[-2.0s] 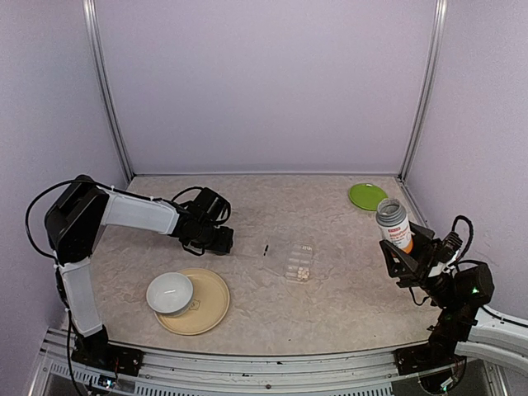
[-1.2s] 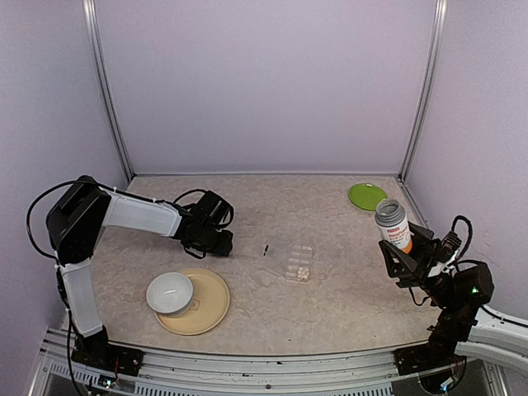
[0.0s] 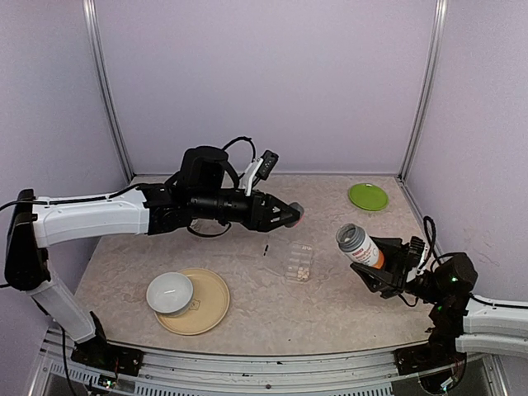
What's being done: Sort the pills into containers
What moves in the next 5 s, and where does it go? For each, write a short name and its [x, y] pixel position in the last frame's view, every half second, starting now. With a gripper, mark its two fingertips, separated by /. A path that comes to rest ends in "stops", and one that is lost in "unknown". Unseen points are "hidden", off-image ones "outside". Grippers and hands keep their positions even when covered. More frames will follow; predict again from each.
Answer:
pill bottle with white and orange label: [361, 247] [356, 246] [359, 243] [361, 241] [359, 243] [356, 244] [349, 241] [341, 236] [342, 232] [345, 241] [344, 239]
grey bottle cap: [294, 215] [323, 228] [327, 225] [326, 220] [332, 223] [336, 227] [331, 225] [323, 221] [325, 217] [329, 226] [328, 224]
robot's left gripper: [287, 212]/[297, 216] [319, 225]/[327, 228] [324, 222]/[331, 224] [324, 218]/[332, 220] [324, 215]/[331, 217] [331, 224]/[338, 227] [331, 224]/[340, 224] [320, 226]/[332, 221] [321, 218]/[332, 215] [327, 222]/[333, 229] [318, 248]/[325, 263]
robot's right gripper: [353, 263]/[360, 240] [349, 262]/[356, 239] [350, 259]/[358, 236] [354, 256]/[362, 233] [351, 256]/[359, 234] [348, 258]/[356, 236] [344, 255]/[353, 235] [333, 250]/[345, 232] [332, 245]/[345, 227] [336, 255]/[345, 237] [337, 256]/[345, 237]

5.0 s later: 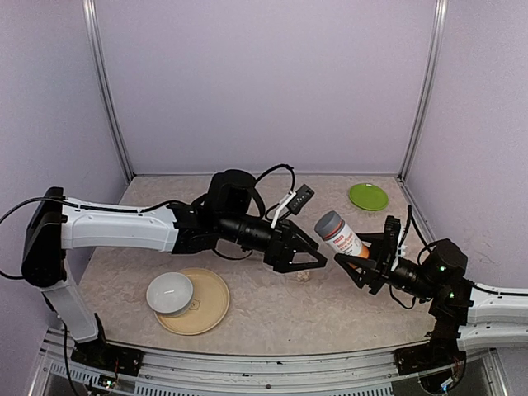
pill bottle with white and orange label: [344, 239] [344, 237] [336, 232] [335, 229] [335, 227] [329, 230] [313, 241] [323, 234] [324, 241] [325, 238] [327, 236]
grey bottle cap: [328, 224] [328, 221] [319, 215] [318, 213] [318, 210] [311, 215] [294, 230] [304, 224] [306, 229] [307, 226] [308, 224]
robot's left gripper: [318, 248]/[325, 263] [309, 214]/[326, 220] [309, 214]/[328, 219] [309, 213]/[328, 218] [306, 211]/[327, 215] [307, 213]/[327, 216] [307, 210]/[327, 213] [298, 211]/[319, 211] [300, 216]/[318, 212] [299, 227]/[317, 223] [304, 222]/[315, 221]
robot's right gripper: [337, 256]/[345, 237] [336, 252]/[346, 234] [326, 246]/[336, 228] [314, 252]/[323, 234] [318, 248]/[327, 229] [317, 246]/[328, 228] [302, 258]/[310, 239] [317, 246]/[327, 226] [318, 254]/[328, 234] stops

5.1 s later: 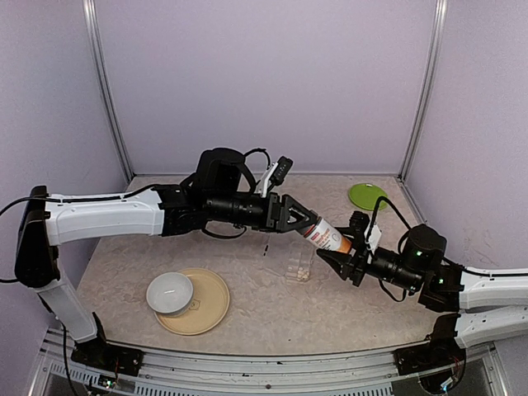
pill bottle with white and orange label: [327, 236] [327, 240] [327, 242] [324, 243] [322, 246] [321, 245] [319, 244] [315, 242] [301, 236] [265, 224] [232, 214]
grey bottle cap: [309, 224] [310, 225] [308, 228] [304, 233] [302, 237] [302, 236] [299, 233] [295, 229] [291, 226] hidden hidden
robot's left gripper: [305, 222]/[316, 221] [308, 221]/[313, 226] [306, 218]/[312, 221] [298, 231]/[310, 225] [296, 240]/[309, 234] [298, 237]/[307, 233] [302, 238]/[310, 238] [299, 235]/[306, 235] [276, 224]/[285, 225] [238, 212]/[252, 215] [216, 202]/[232, 206]
robot's right gripper: [318, 251]/[329, 232] [322, 255]/[328, 239] [321, 254]/[327, 237] [318, 260]/[327, 241] [319, 260]/[328, 240] [315, 260]/[324, 241] [318, 262]/[326, 245] [312, 265]/[322, 243] [316, 261]/[335, 234] [320, 258]/[343, 233] [321, 257]/[345, 232]

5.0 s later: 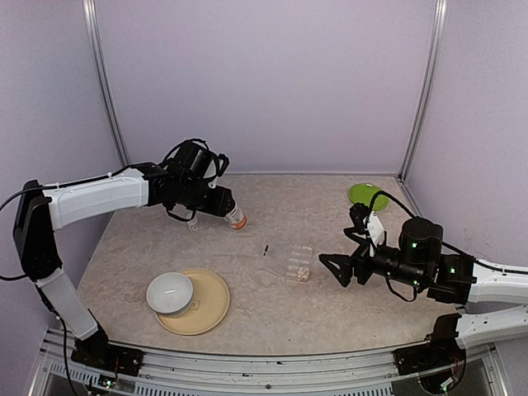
pill bottle with white and orange label: [233, 214] [223, 218] [217, 217] [219, 218] [219, 218] hidden hidden hidden hidden hidden hidden
robot's left gripper: [217, 202]/[232, 206] [212, 207]/[228, 212] [206, 207]/[221, 212] [203, 202]/[228, 210] [230, 212]/[262, 222] [239, 232]/[270, 241] [240, 232]/[271, 241] [240, 233]/[271, 242] [243, 235]/[273, 244] [245, 255]/[275, 261] [257, 272]/[279, 270]
robot's right gripper: [321, 257]/[345, 232] [322, 257]/[346, 232] [322, 260]/[346, 235] [316, 271]/[341, 247] [305, 277]/[329, 252] [299, 275]/[322, 251] [302, 271]/[326, 248] [304, 266]/[329, 244] [306, 263]/[331, 241] [316, 243]/[343, 227] [320, 242]/[348, 227]

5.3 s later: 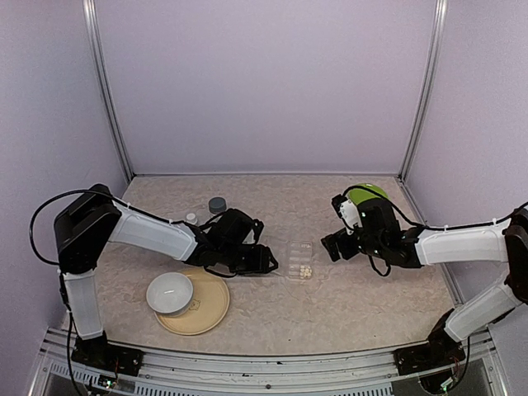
small cream pill: [304, 274] [301, 274] [299, 276] [298, 280] hidden hidden hidden [289, 291] stops
robot's right gripper: [323, 241]/[350, 226] [322, 241]/[349, 226] [314, 249]/[337, 232] [301, 268]/[321, 244] [296, 279]/[316, 253] [292, 279]/[311, 253] [294, 275]/[315, 249] [293, 275]/[314, 250] [292, 276]/[313, 250] [296, 275]/[317, 249] [299, 272]/[321, 246]

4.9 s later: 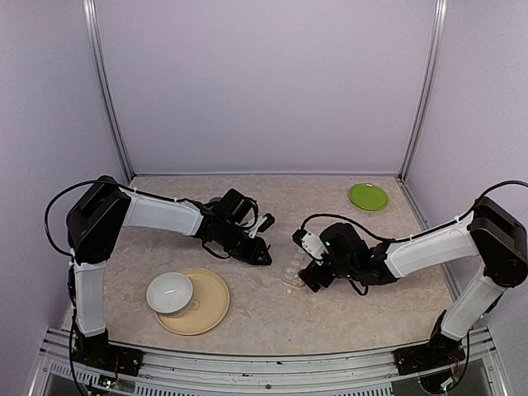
small cream pill: [289, 291] [289, 291] [289, 291] [289, 291] hidden hidden hidden hidden hidden [297, 279] [297, 279]
robot's left gripper: [266, 262]/[270, 263] [263, 260]/[272, 262] [260, 240]/[280, 243] [252, 234]/[275, 237] [249, 233]/[273, 237] [249, 232]/[273, 236] [249, 232]/[273, 236] [249, 232]/[273, 236] [249, 234]/[273, 238] [249, 236]/[273, 241] [250, 245]/[274, 249]
robot's right gripper: [299, 275]/[320, 249] [296, 268]/[316, 240] [296, 287]/[304, 271] [292, 302]/[297, 291] [288, 298]/[294, 288] [285, 292]/[288, 287] [286, 289]/[287, 287] [286, 265]/[287, 263] [291, 261]/[293, 259] [289, 264]/[295, 255] [312, 243]/[320, 236]

